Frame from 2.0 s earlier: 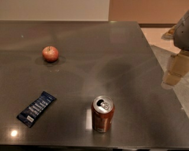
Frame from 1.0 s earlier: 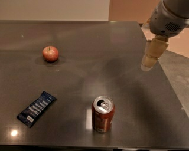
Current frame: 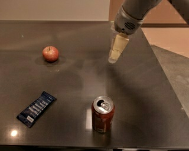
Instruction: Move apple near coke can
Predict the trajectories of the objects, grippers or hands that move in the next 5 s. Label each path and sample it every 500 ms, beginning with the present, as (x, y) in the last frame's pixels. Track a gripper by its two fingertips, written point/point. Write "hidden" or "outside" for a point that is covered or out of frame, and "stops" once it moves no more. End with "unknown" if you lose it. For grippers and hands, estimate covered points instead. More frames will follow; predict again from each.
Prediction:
robot gripper: (112, 61)/(113, 28) (98, 60)/(103, 30) (86, 60)/(94, 31) (76, 61)/(85, 32) (66, 61)/(77, 33) (58, 61)/(69, 34) (53, 62)/(63, 35) (51, 62)/(60, 36) (48, 62)/(56, 37) (46, 63)/(54, 38) (46, 63)/(53, 41)

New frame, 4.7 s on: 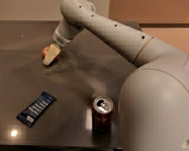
red apple: (51, 54) (51, 54) (51, 53) (51, 52) (58, 52) (66, 54) (75, 60) (81, 66) (83, 68) (87, 76) (91, 85)
robot gripper: (46, 64)/(54, 39) (46, 63)/(53, 42) (48, 59)/(52, 47) (49, 58)/(52, 46) (56, 58)/(58, 45) (65, 61)/(66, 47) (76, 68)/(74, 52) (85, 74)/(80, 57) (86, 76)/(81, 59) (91, 85)/(84, 66) (99, 93)/(86, 75)

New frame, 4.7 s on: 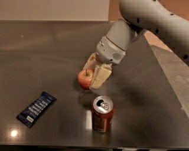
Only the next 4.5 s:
red apple: (88, 79) (92, 88) (102, 88) (111, 86) (114, 89) (111, 98) (111, 101) (111, 101) stops
robot gripper: (93, 88)/(84, 69) (102, 96)/(87, 77) (111, 97)/(95, 77) (119, 97)/(103, 76) (122, 100)/(106, 79) (119, 109)/(104, 89) (119, 112)/(103, 91) (119, 113)/(103, 92) (123, 116)/(102, 92) (126, 118)/(100, 91)

